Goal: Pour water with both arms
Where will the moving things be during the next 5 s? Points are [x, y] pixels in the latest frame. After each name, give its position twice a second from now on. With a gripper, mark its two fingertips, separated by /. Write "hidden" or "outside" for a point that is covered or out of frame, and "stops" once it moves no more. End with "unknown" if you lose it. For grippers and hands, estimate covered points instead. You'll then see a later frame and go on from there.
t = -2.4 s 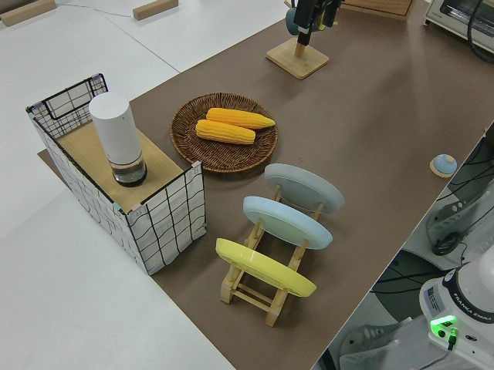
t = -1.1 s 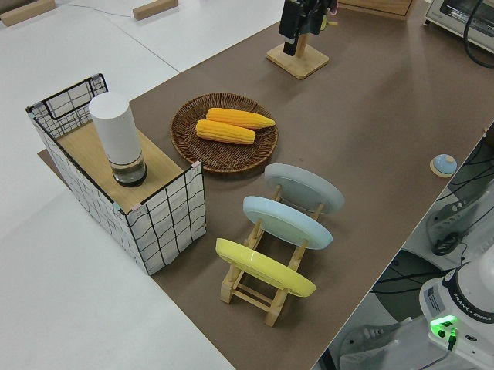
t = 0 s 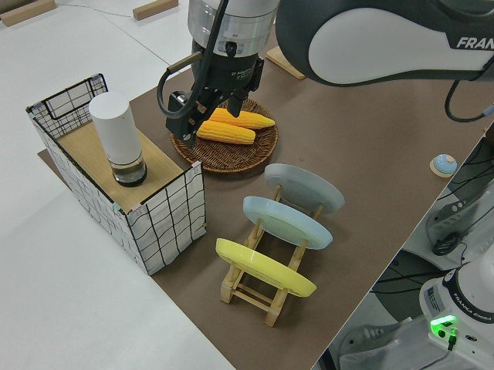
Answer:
white and clear water bottle: [120, 140] [120, 140] [120, 140] [120, 140] [119, 139] [119, 138] [118, 138] [117, 136] [117, 126] [116, 115] [134, 94]
robot's left gripper: [232, 114]/[190, 142] [176, 140]/[133, 171] [158, 131]/[118, 163] [146, 127]/[107, 158] [137, 127]/[96, 157] [139, 130]/[99, 158] [135, 135]/[104, 157] [131, 137]/[105, 156] [129, 133]/[103, 152] [130, 116]/[104, 137] [137, 100]/[111, 122]
robot's right gripper: outside outside outside/[358, 8] outside/[346, 6] outside/[337, 4] outside outside outside outside outside outside

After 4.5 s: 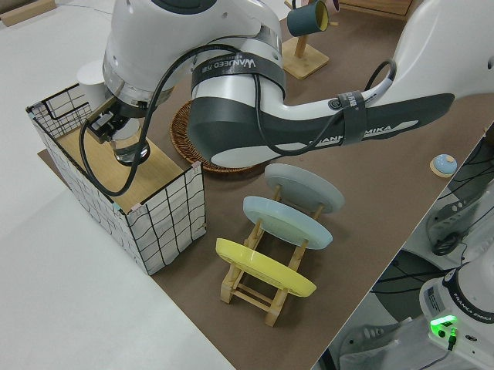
white and clear water bottle: [116, 114] [136, 92] [156, 71] [187, 56] [241, 55] [282, 68] [311, 80] [322, 91] [330, 97] [336, 100] [336, 101]
robot's left gripper: [130, 115]/[105, 136] [138, 99]/[111, 121] [157, 70]/[132, 92] [203, 54]/[182, 75] [251, 59]/[234, 78] [293, 67]/[280, 85] [320, 86]/[308, 104] [329, 95]/[316, 111] [336, 100]/[323, 116] [340, 103]/[328, 119] [341, 103]/[329, 119]
robot's right gripper: outside outside outside outside outside outside outside [394, 19]/[394, 20] [384, 44]/[383, 45] [365, 71]/[364, 71] [355, 83]/[354, 84]

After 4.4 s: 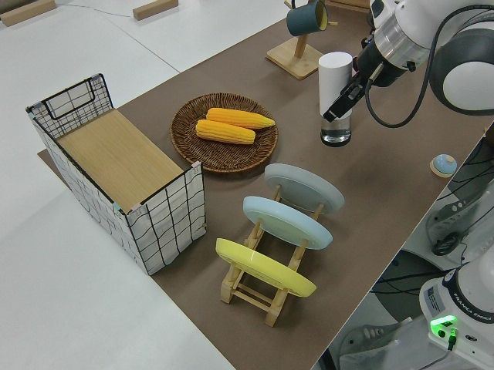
white and clear water bottle: [336, 99] [336, 101] [336, 102] [338, 102] [344, 97] [350, 92] [355, 88] [363, 87] [361, 90] [360, 93] [359, 96]
robot's left gripper: [340, 102]/[328, 118] [341, 103]/[329, 119] [341, 104]/[329, 119] [342, 105]/[330, 121] [348, 101]/[335, 116] [355, 94]/[341, 108] [362, 90]/[347, 103] [369, 90]/[354, 102] [374, 95]/[358, 106] [371, 97]/[356, 107] [365, 99]/[350, 109]
robot's right gripper: [369, 69]/[368, 69] [356, 80]/[355, 80] [350, 95]/[349, 95] [353, 93]/[340, 92] [358, 81]/[336, 80] [371, 47]/[348, 44] [392, 8]/[371, 8] outside outside outside outside

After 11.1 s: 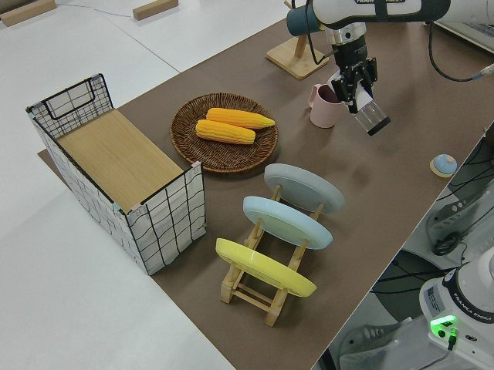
white and clear water bottle: [360, 103] [361, 101] [363, 99] [364, 97] [364, 96] [364, 97] [364, 97] [364, 97] [362, 96] [354, 96] [344, 97]
robot's left gripper: [368, 103]/[354, 113] [367, 101]/[353, 111] [372, 97]/[358, 107] [372, 98]/[358, 108] [373, 96]/[359, 106] [375, 93]/[360, 103] [375, 97]/[361, 108] [370, 98]/[357, 109] [369, 99]/[357, 110] [370, 98]/[357, 110] [355, 99]/[344, 112]

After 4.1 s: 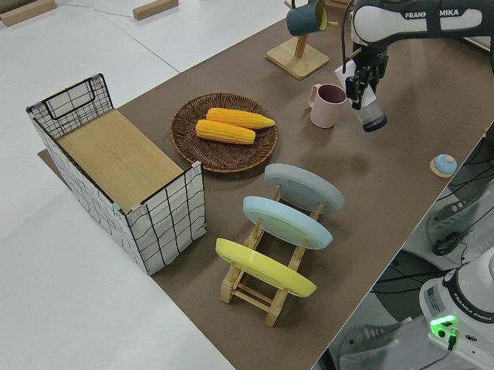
white and clear water bottle: [361, 96] [351, 96] [340, 96] [318, 87] [296, 76] [272, 55] [245, 42] [206, 47] [172, 58] [148, 87] [124, 116]
robot's left gripper: [369, 98]/[356, 109] [369, 98]/[357, 110] [346, 98]/[336, 111] [323, 89]/[315, 103] [299, 79]/[292, 94] [270, 50]/[263, 69] [253, 37]/[245, 56] [216, 41]/[202, 59] [179, 60]/[160, 79] [160, 94]/[136, 114] [136, 119]/[109, 138]

